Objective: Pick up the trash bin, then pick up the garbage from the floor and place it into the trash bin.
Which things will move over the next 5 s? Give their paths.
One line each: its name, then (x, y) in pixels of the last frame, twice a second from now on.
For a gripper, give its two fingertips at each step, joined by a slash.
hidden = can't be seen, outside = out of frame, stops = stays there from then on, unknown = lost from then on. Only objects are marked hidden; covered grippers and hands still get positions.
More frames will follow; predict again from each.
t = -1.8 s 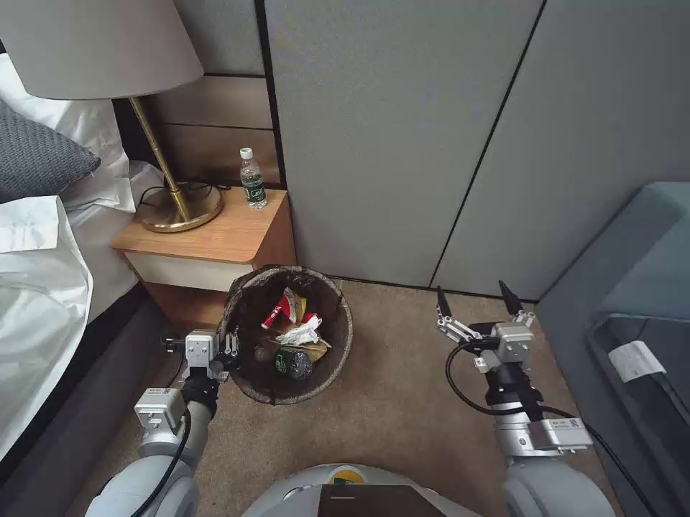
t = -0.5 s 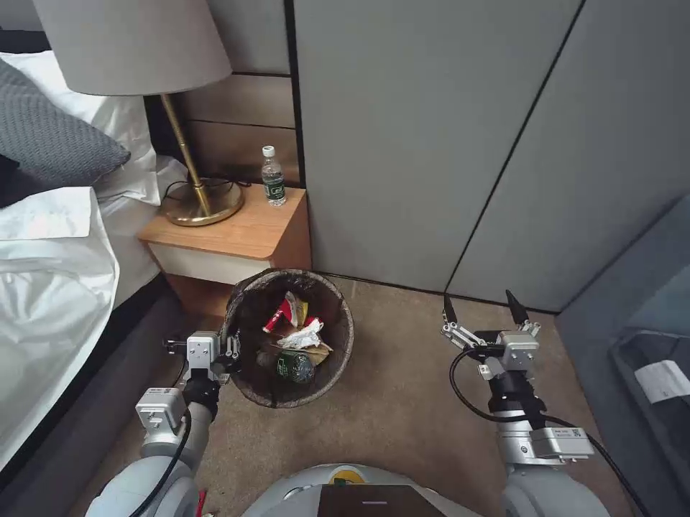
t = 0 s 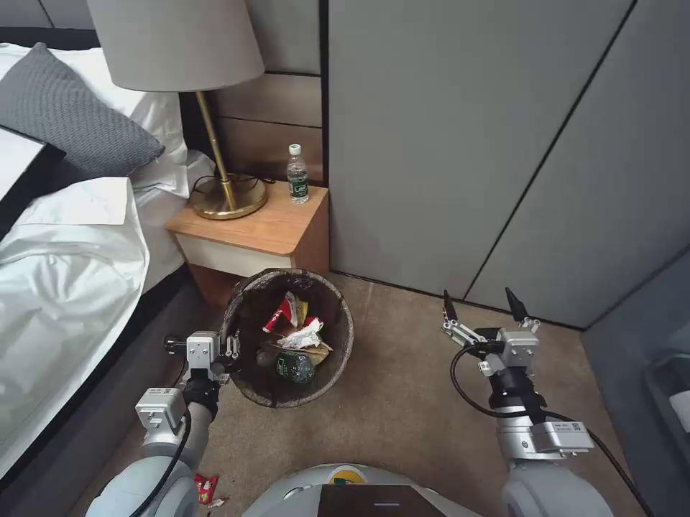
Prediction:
small red wrapper: (204, 490) (217, 472) (236, 455) (254, 441) (277, 427) (294, 418) (316, 412) (337, 411) (357, 411) (377, 415) (397, 421)
long gold snack wrapper: hidden hidden hidden hidden hidden hidden (225, 493) (236, 482) (254, 462) (272, 448) (292, 437)

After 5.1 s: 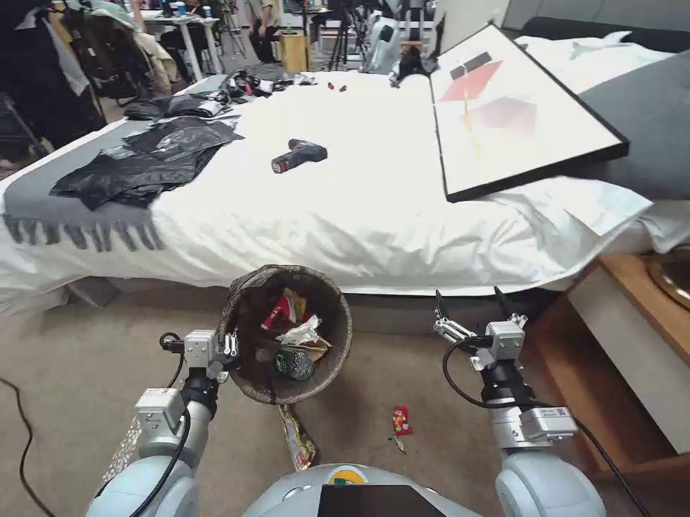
round trash bin with dark liner: (286, 334) (286, 333) (286, 333) (286, 333) (286, 332) (286, 331) (286, 331) (286, 331) (285, 331) (275, 331) (265, 330)
small red wrapper: (401, 422) (423, 434) (444, 452) (458, 463) (460, 464) (459, 461) (455, 445) (452, 428) (447, 415) (444, 403) (442, 396)
long gold snack wrapper: (295, 435) (316, 433) (335, 428) (347, 425) (349, 424) (349, 421) (349, 408) (349, 394) (349, 383) (349, 372) (348, 365)
robot's left gripper: (237, 313)/(238, 313) (237, 312)/(238, 312) (237, 313)/(239, 312) (237, 312)/(238, 312) (236, 311)/(238, 311) (237, 309)/(238, 309) (237, 309)/(238, 309) (236, 309)/(238, 309) (236, 310)/(238, 310) (232, 310)/(234, 310) (208, 309)/(210, 309)

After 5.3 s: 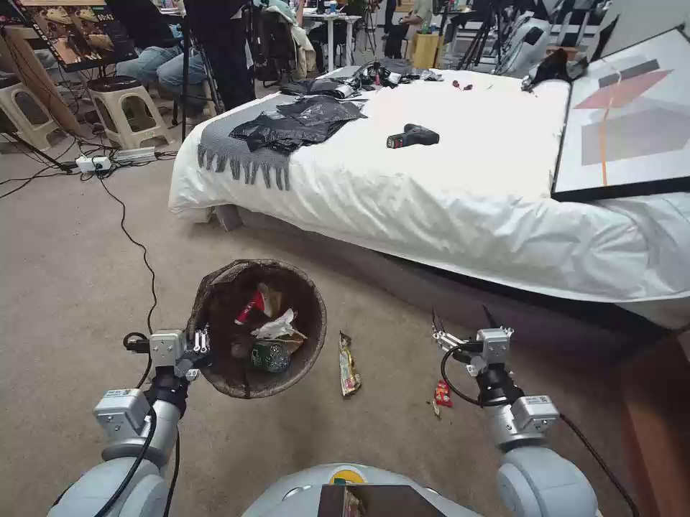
small red wrapper: (442, 396) (442, 396) (442, 396) (442, 396) (442, 396) (442, 396) (442, 396) (442, 396) (441, 395) (443, 393) (436, 370)
robot's right gripper: (482, 310)/(434, 313) (470, 340)/(430, 342) (457, 359)/(421, 360) (450, 380)/(416, 377) (459, 387)/(425, 381) (463, 392)/(429, 385) (464, 396)/(430, 388) (462, 398)/(428, 391) (452, 397)/(431, 392) (448, 396)/(439, 395) (446, 374)/(446, 374)

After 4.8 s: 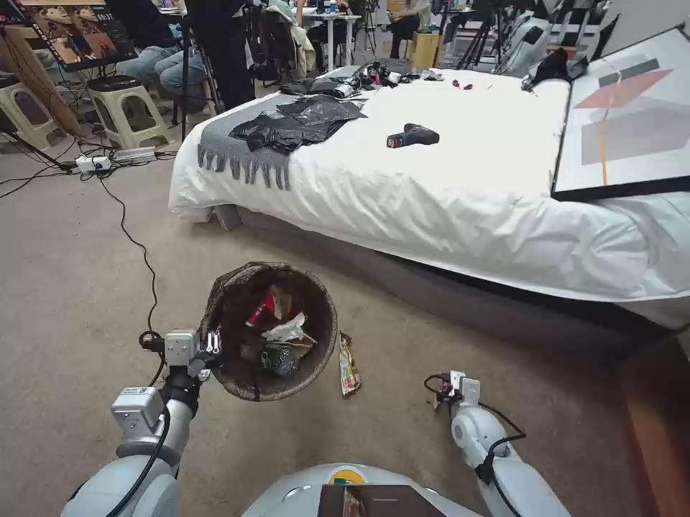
small red wrapper: (444, 392) (424, 337) (404, 281) (354, 272) (297, 274) (264, 283) (254, 310) (241, 337) stops
robot's right gripper: (447, 390)/(447, 390) (442, 332)/(442, 332) (408, 267)/(408, 267) (341, 254)/(340, 254) (279, 257)/(279, 257) (262, 283)/(261, 283) (264, 288)/(246, 307) (271, 277)/(236, 314) (276, 248)/(236, 288) (337, 219)/(298, 250) (398, 248)/(360, 269)

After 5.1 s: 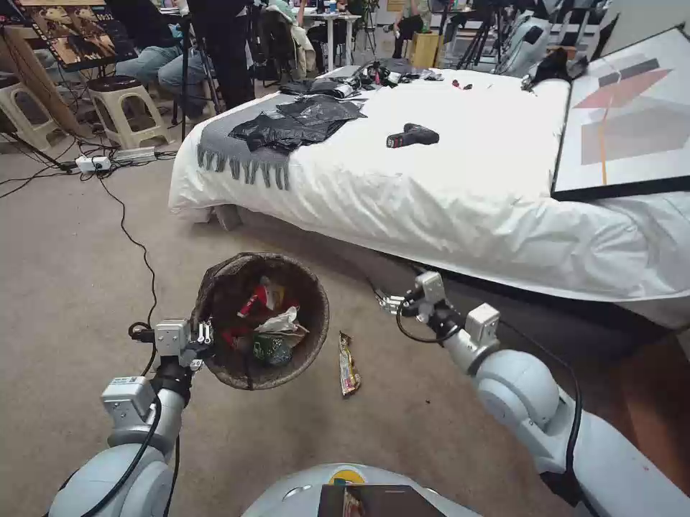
robot's right gripper: (410, 268)/(373, 285) (399, 302)/(367, 317) (394, 318)/(365, 331) (386, 334)/(357, 347) (376, 338)/(347, 351) (373, 343)/(344, 354) (363, 347)/(335, 359) (360, 350)/(331, 361) (357, 354)/(333, 364) (347, 360)/(338, 363) (348, 359)/(348, 359)

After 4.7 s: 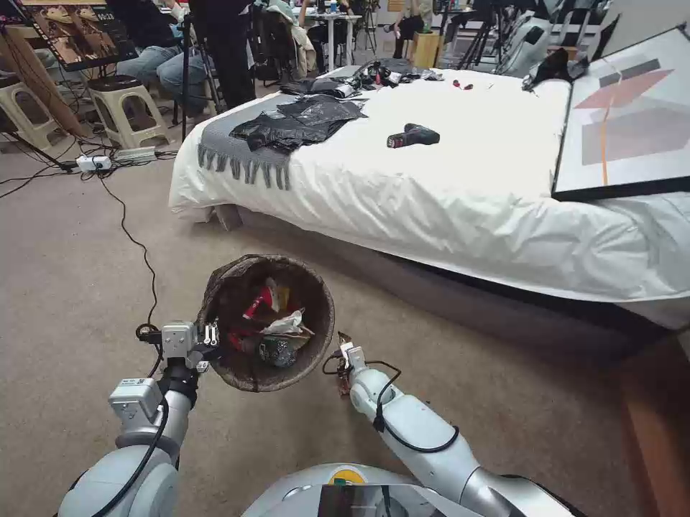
long gold snack wrapper: (346, 364) (354, 356) (369, 331) (386, 287) (348, 268) (280, 278) (273, 299) (268, 315) (264, 337) (261, 354) (260, 354)
robot's right gripper: (345, 361)/(342, 362) (355, 351)/(354, 352) (364, 324)/(364, 324) (386, 280)/(386, 280) (343, 236)/(343, 236) (277, 266)/(277, 266) (261, 300)/(261, 301) (258, 299)/(247, 312) (267, 285)/(237, 318) (275, 250)/(233, 293) (338, 216)/(296, 247)

